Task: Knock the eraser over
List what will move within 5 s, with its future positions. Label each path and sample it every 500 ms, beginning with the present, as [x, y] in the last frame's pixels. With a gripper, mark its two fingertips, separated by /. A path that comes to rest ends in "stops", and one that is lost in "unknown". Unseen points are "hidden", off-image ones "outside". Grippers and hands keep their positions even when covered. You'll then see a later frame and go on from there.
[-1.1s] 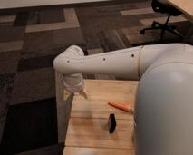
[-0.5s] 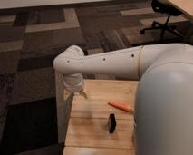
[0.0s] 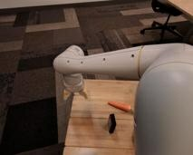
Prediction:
robot's right gripper: [67, 101]/[86, 99] [67, 101]/[86, 99] [67, 101]/[86, 99] [67, 101]/[86, 99] [67, 101]/[86, 99] [67, 101]/[86, 99] [67, 101]/[86, 100] [68, 109]/[88, 107] [73, 115]/[93, 114] [78, 117]/[98, 116] [84, 118]/[104, 118]

